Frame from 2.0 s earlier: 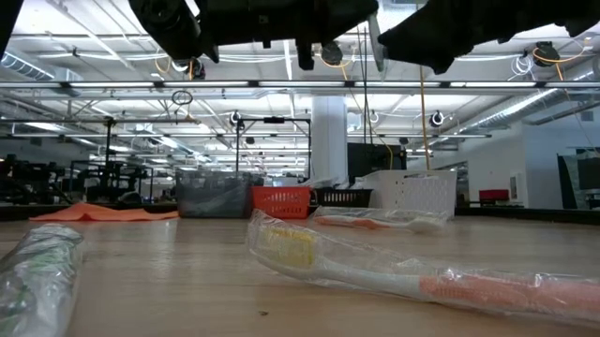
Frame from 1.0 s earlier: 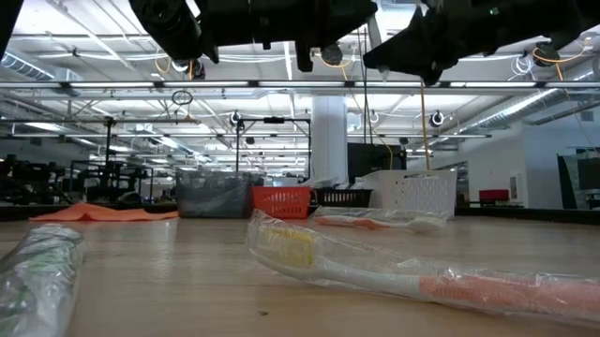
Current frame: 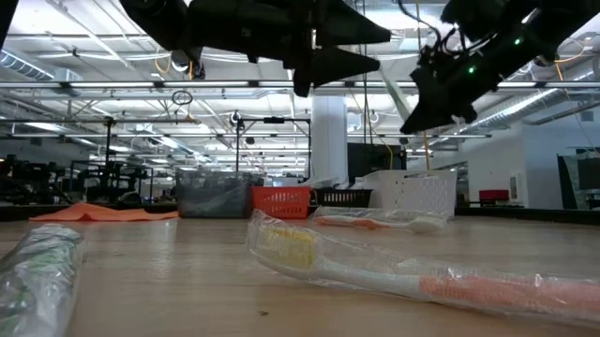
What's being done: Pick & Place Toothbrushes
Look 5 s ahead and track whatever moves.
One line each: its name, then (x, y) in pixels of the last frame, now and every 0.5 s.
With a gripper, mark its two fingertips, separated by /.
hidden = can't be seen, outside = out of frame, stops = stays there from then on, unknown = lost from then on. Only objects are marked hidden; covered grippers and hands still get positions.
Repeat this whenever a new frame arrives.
wrapped green toothbrush: (397, 95) (398, 124) (398, 154) (398, 169) (401, 171) (401, 171) hidden hidden hidden hidden hidden
robot's left gripper: (378, 63)/(388, 35) (384, 44)/(392, 9) (380, 56)/(390, 22) (380, 58)/(389, 25) (380, 59)/(389, 26) (378, 66)/(387, 35) (377, 68)/(387, 37) (374, 74)/(385, 46) (372, 78)/(384, 51) (372, 80)/(383, 53) (370, 82)/(383, 56)
robot's right gripper: (404, 128)/(405, 128) (422, 153)/(423, 153) (426, 180)/(427, 180) (428, 184)/(431, 183) (423, 170)/(426, 169) (431, 171)/(434, 171) (427, 169)/(435, 168) (419, 159)/(426, 162) (451, 126)/(453, 137) (576, 84)/(563, 113) outside

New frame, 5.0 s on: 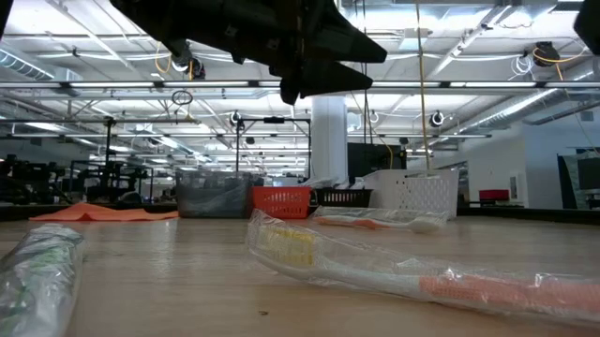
wrapped purple toothbrush: hidden hidden hidden hidden hidden (542, 82) (469, 54) (406, 30) (376, 24) (367, 24) (351, 34)
robot's left gripper: (370, 82)/(383, 56) (370, 83)/(383, 56) (368, 87)/(381, 62) (368, 87)/(381, 62) (368, 87)/(381, 62) (370, 80)/(383, 53) (378, 55)/(391, 23) (382, 15)/outside (379, 6)/outside outside outside
robot's right gripper: outside outside outside outside outside (535, 88)/(534, 90) (432, 22)/(432, 24) outside outside outside outside

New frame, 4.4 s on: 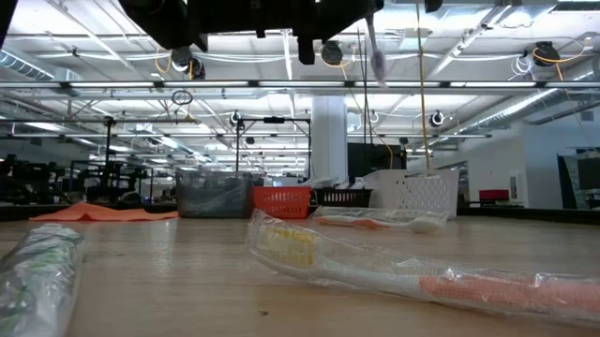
wrapped purple toothbrush: (370, 22) (354, 32) (338, 41) (304, 83) (279, 113) (274, 122) (281, 146) (292, 158) (286, 163) (292, 185) hidden
robot's left gripper: outside outside (379, 34)/(379, 33) (314, 82)/(315, 82) (289, 115)/(290, 115) (282, 120)/(282, 120) (290, 148)/(290, 148) (297, 168)/(297, 168) (288, 172)/(292, 172) (286, 172)/(296, 172) (301, 148)/(311, 143)
robot's right gripper: outside outside outside outside/(377, 6) (375, 13)/(380, 24) (378, 14)/(382, 26) (378, 14)/(382, 26) (378, 18)/(383, 29) (378, 19)/(383, 30) (379, 21)/(384, 32) (382, 53)/(385, 63)

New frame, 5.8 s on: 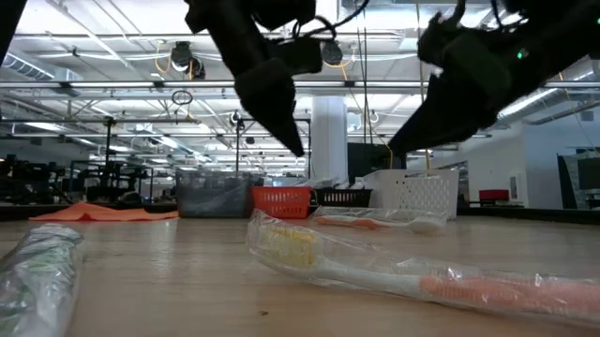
wrapped orange toothbrush: (378, 221) (377, 221) (376, 221) (365, 194) (364, 123) (373, 82) (381, 45) (386, 28) (388, 31) (380, 41) (352, 72)
robot's left gripper: (302, 154)/(303, 155) (290, 182)/(292, 183) (300, 176)/(302, 177) (300, 176)/(303, 177) (324, 157)/(331, 154) (364, 99)/(377, 87) (379, 47)/(390, 28) (380, 12)/(385, 2) (386, 3)/(386, 1) (386, 19)/(386, 18) (354, 44)/(355, 43)
robot's right gripper: (392, 147)/(396, 151) (395, 209)/(401, 208) (396, 232)/(400, 231) (387, 197)/(387, 197) (385, 128)/(385, 128) (395, 88)/(395, 88) (403, 51)/(403, 51) (407, 42)/(407, 42) (408, 44)/(408, 44) (402, 41)/(409, 45) (403, 42)/(412, 47)

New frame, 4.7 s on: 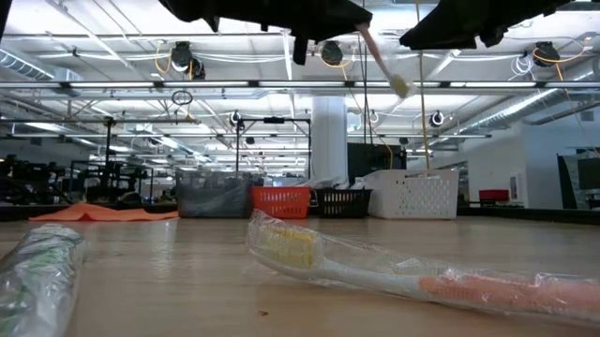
wrapped orange toothbrush: (372, 47) (338, 89) (321, 96) (326, 125) (332, 141) (336, 156) (338, 170) (341, 184) hidden hidden hidden
robot's left gripper: (373, 19)/(373, 18) (343, 67)/(343, 66) (328, 75)/(328, 75) (334, 110)/(335, 110) (344, 134)/(345, 133) (342, 144)/(343, 144) (340, 148)/(346, 146) (334, 149)/(345, 146) (323, 153)/(331, 147) (300, 165)/(298, 161) (225, 153)/(215, 152)
robot's right gripper: (403, 43)/(412, 46) (400, 42)/(408, 48) (393, 73)/(401, 77) (386, 82)/(393, 85) (385, 82)/(392, 86) (393, 101)/(399, 104) stops

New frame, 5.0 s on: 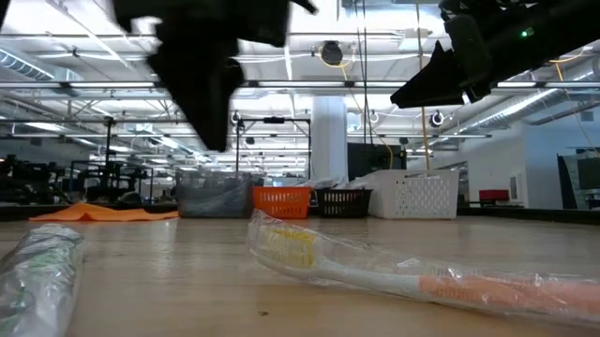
wrapped blue toothbrush: hidden hidden hidden hidden hidden hidden hidden (62, 66) (196, 34) (255, 23) (266, 24)
robot's left gripper: (225, 153)/(215, 152) (66, 177)/(20, 181) outside outside outside outside outside (102, 68)/(103, 66) (239, 8)/(239, 8) outside outside
robot's right gripper: (394, 103)/(400, 105) (393, 100)/(400, 104) (392, 100)/(399, 105) (391, 98)/(398, 105) (391, 97)/(397, 104) (391, 96)/(397, 103) (390, 96)/(397, 103) (379, 48)/(379, 66) outside/(345, 22) outside outside

